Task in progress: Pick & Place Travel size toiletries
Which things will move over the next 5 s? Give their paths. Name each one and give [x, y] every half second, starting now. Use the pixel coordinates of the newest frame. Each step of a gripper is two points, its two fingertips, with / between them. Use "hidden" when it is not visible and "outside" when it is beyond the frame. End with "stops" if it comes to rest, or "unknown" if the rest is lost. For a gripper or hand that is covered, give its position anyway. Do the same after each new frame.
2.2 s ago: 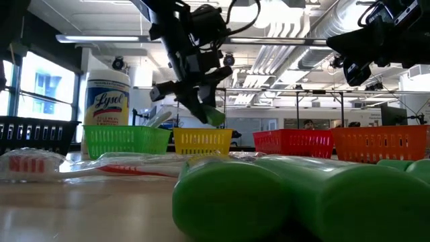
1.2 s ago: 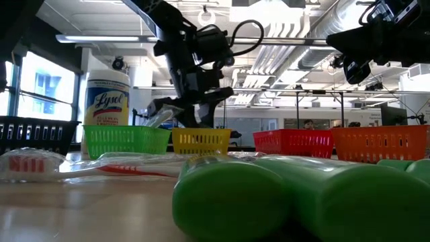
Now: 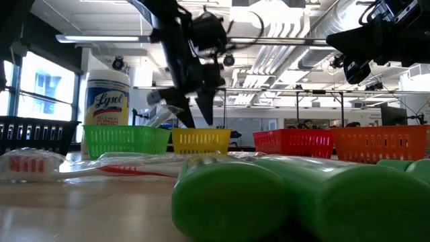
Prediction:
robot's left gripper: [207, 119]/[192, 126] [174, 21]/[159, 20] outside [120, 33]/[120, 33] [118, 60]/[118, 60] [118, 61]/[118, 61] [116, 56]/[116, 56] [100, 45]/[100, 45] [94, 45]/[93, 45] [93, 36]/[93, 36] [93, 37]/[93, 37]

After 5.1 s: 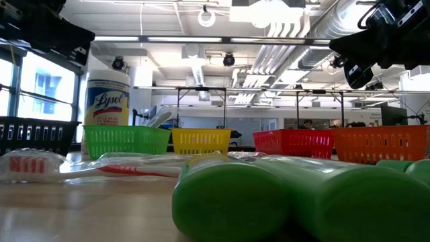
wrapped red and white toothbrush: [101, 167] [101, 167] [101, 167] [101, 167] [101, 167] [101, 167] [101, 167] [101, 167] [94, 165] [85, 163] hidden
small green bottle: [230, 197] [230, 197] [230, 197] [230, 197] [230, 197] [230, 197] [230, 197] [230, 197] [233, 198] [237, 200] [240, 201]
robot's left gripper: [93, 38]/[93, 38] [112, 45]/[112, 45] [126, 16]/[124, 15] outside [141, 53]/[125, 45] [134, 105]/[115, 100] [124, 121]/[99, 113] [98, 150]/[49, 143] [82, 184]/[28, 191] [64, 186]/[55, 188] [94, 63]/[89, 62]
robot's right gripper: [330, 46]/[330, 46] [329, 50]/[329, 50] [330, 50]/[330, 50] [330, 50]/[330, 50] [331, 50]/[331, 50] [330, 51]/[330, 51] stops

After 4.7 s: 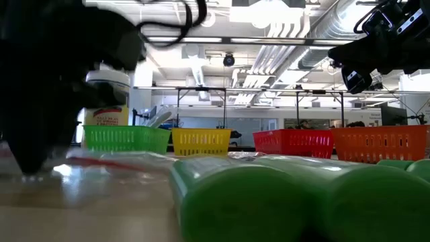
wrapped red and white toothbrush: [82, 162] hidden hidden [77, 13] [77, 25] [79, 32] [95, 13] [124, 20] [148, 37] [158, 74] [176, 81]
robot's left gripper: [56, 169]/[50, 170] outside outside outside [83, 40]/[80, 39] [82, 50]/[79, 49] [108, 2]/[107, 1] outside [140, 44]/[139, 45] [154, 74]/[152, 75] [165, 98]/[164, 98]

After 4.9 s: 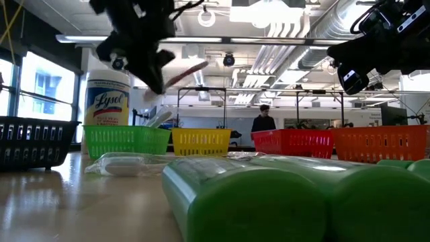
wrapped red and white toothbrush: [176, 79] [173, 89] [170, 92] [165, 104] [164, 118] [164, 126] stops
robot's left gripper: [162, 92]/[161, 92] [163, 102]/[162, 102] [161, 112]/[160, 112] [150, 126]/[149, 126] [150, 127]/[146, 128] [161, 103]/[157, 103] [129, 5]/[125, 2] [106, 40]/[106, 40] [104, 70]/[104, 70] [103, 81]/[103, 81] [101, 97]/[101, 97]
robot's right gripper: [329, 52]/[329, 52] [329, 48]/[329, 48] [329, 47]/[329, 47] [328, 49]/[328, 49] [328, 49]/[328, 49] [328, 49]/[328, 49] [328, 52]/[328, 52] [325, 54]/[325, 54] [325, 55]/[325, 55] [329, 45]/[329, 45] [328, 43]/[328, 43]

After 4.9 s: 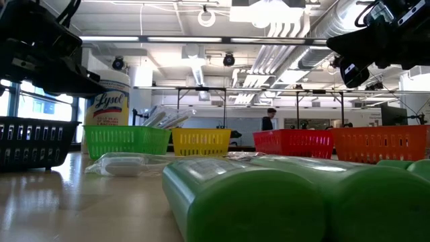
robot's left gripper: [101, 96]/[101, 96] [102, 95]/[102, 95] [102, 94]/[102, 94] [103, 96]/[103, 96] [105, 96]/[105, 96] [111, 82]/[111, 82] stops
robot's right gripper: [328, 43]/[328, 43] [328, 44]/[328, 44] [328, 45]/[328, 45] [328, 48]/[328, 48] [321, 58]/[321, 58] [318, 68]/[318, 68] [300, 53]/[300, 53] [292, 61]/[292, 61] [292, 60]/[292, 60] [291, 58]/[291, 58] [301, 64]/[301, 64]

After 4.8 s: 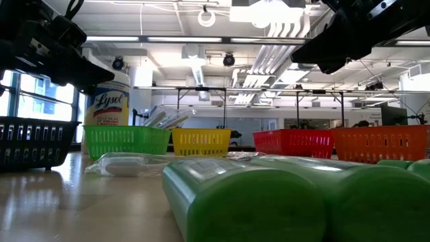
robot's right gripper: [293, 57]/[293, 57] [364, 69]/[364, 69] outside outside outside outside outside outside outside outside outside

